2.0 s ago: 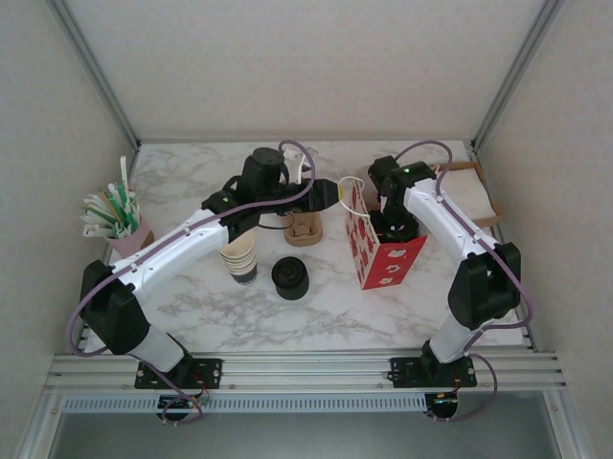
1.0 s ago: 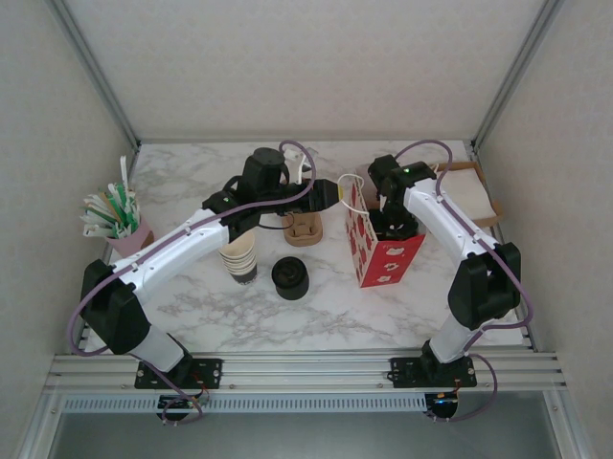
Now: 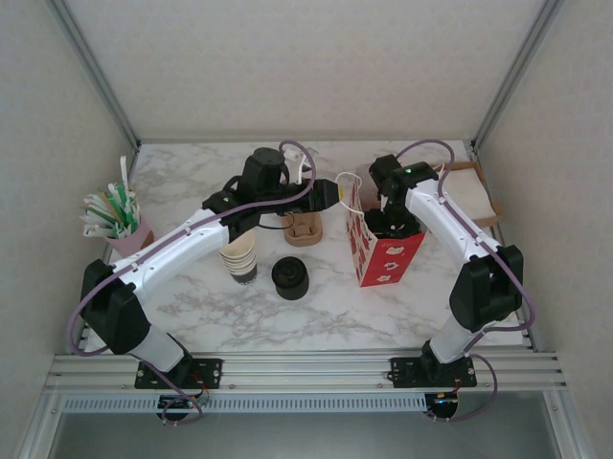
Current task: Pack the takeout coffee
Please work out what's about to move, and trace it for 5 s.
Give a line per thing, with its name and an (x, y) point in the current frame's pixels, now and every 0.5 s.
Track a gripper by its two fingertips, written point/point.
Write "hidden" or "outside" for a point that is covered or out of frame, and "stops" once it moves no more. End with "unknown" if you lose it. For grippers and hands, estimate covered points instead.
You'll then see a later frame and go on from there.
robot's left gripper: (331, 195)/(342, 193) (331, 195)/(342, 193) (331, 195)/(342, 193) (331, 195)/(342, 193) (331, 195)/(342, 193) (331, 195)/(342, 193) (331, 195)/(342, 193) (331, 188)/(346, 186) (320, 184)/(345, 181) (298, 175)/(323, 172) (268, 197)/(295, 193)
robot's right gripper: (372, 240)/(400, 241) (371, 239)/(402, 240) (373, 235)/(406, 236) (373, 231)/(407, 233) (376, 225)/(410, 227) (380, 220)/(411, 223) (383, 217)/(413, 220) (384, 211)/(415, 214) (390, 209)/(422, 213) (402, 215)/(439, 219) (410, 235)/(449, 239)

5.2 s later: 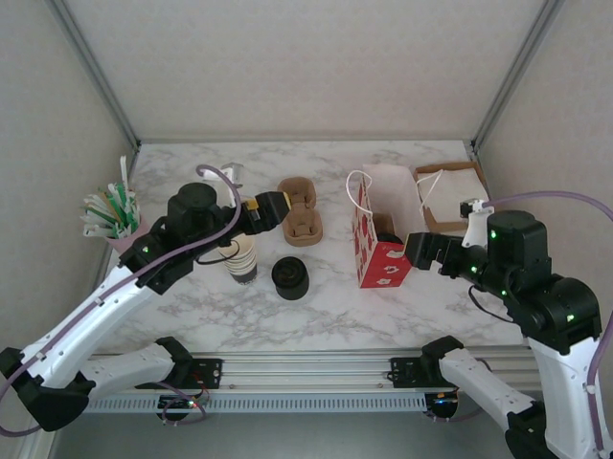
white wrapped straw: (127, 194) (127, 194) hidden hidden hidden hidden hidden hidden hidden hidden (117, 148)
robot's left gripper: (258, 202)/(286, 197) (242, 209)/(273, 201) (208, 196)/(242, 183) (153, 172)/(191, 153) (108, 169)/(139, 153) (109, 170)/(131, 162) (119, 173)/(129, 170) (118, 168)/(120, 167) (109, 159)/(112, 159) (94, 141)/(97, 140) (76, 118)/(78, 117)
robot's right gripper: (411, 239)/(449, 243) (401, 246)/(435, 248) (405, 247)/(441, 248) (401, 262)/(436, 260) (405, 261)/(441, 263) (404, 260)/(439, 262) (402, 260)/(438, 262) stops

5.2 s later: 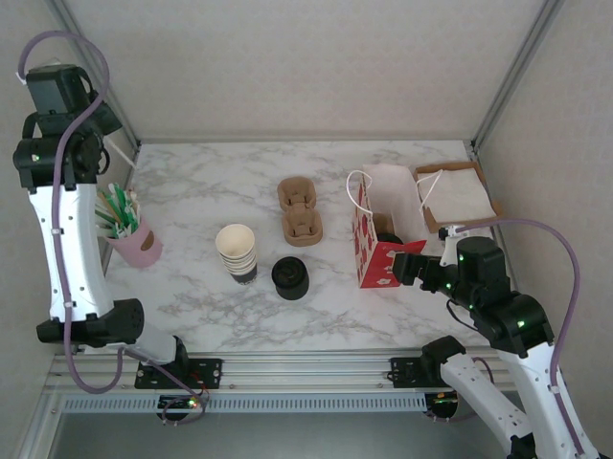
white wrapped straw: (117, 148) (228, 134) (324, 155) (353, 177) (382, 198) (394, 214) (397, 227) (398, 235) stops
robot's left gripper: (85, 111)/(86, 110) (194, 91)/(195, 91) (301, 106)/(301, 106) (383, 136)/(384, 136) (404, 165)/(404, 165) (401, 175)/(412, 182) (405, 167)/(426, 179) (372, 177)/(405, 196) (293, 186)/(326, 194) (279, 181)/(307, 178) (303, 177)/(330, 174)
robot's right gripper: (399, 257)/(434, 260) (399, 256)/(435, 261) (426, 257)/(464, 269) (453, 264)/(492, 285) (448, 263)/(488, 283) (446, 263)/(486, 282) (441, 263)/(481, 281) (437, 257)/(477, 275) (437, 244)/(479, 261) (457, 214)/(490, 236) (446, 185)/(468, 198)

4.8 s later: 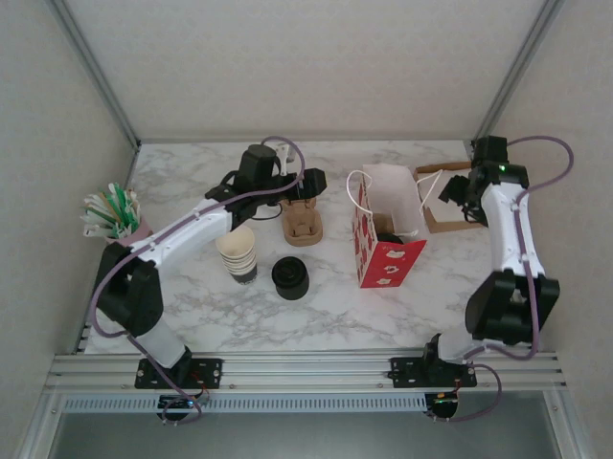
robot's left gripper: (296, 182)/(323, 178) (307, 176)/(334, 173) (322, 173)/(347, 172) (325, 171)/(349, 169) stops
robot's right gripper: (451, 200)/(479, 216) (442, 172)/(463, 182) (437, 185)/(457, 193) (433, 195)/(453, 202) (437, 195)/(450, 200) (440, 192)/(449, 196) (444, 187)/(450, 189) (439, 183)/(457, 190) (437, 192)/(451, 199) (443, 193)/(448, 195) (447, 187)/(449, 188)

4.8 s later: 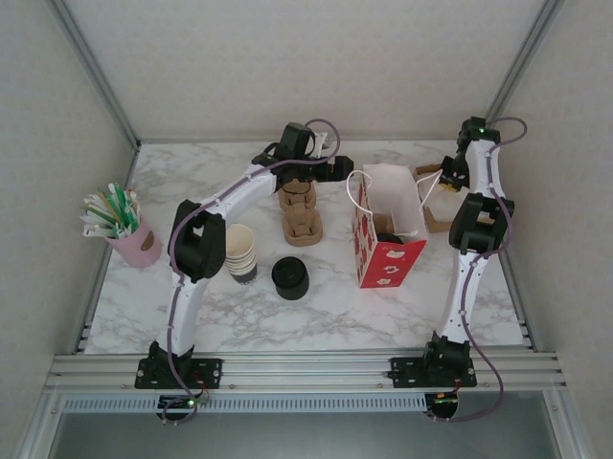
white paper napkin: (457, 195) (459, 190) (468, 151) (478, 111) (447, 117) (386, 160) (383, 176) (385, 184) (394, 193) (395, 196) (396, 199)
robot's left gripper: (329, 173)/(353, 171) (329, 172)/(353, 170) (322, 160)/(347, 158) (305, 156)/(330, 155) (304, 172)/(327, 174) (330, 188)/(342, 189) (346, 195)/(351, 194) (355, 193)/(355, 193) stops
robot's right gripper: (446, 187)/(449, 188) (453, 177)/(453, 177) (466, 145)/(466, 145) (477, 112)/(477, 112) (451, 120)/(451, 120) (398, 161)/(398, 161) (395, 176)/(395, 176) (396, 182)/(396, 182) (405, 191)/(405, 191) (407, 194)/(407, 194) (402, 193)/(402, 193)

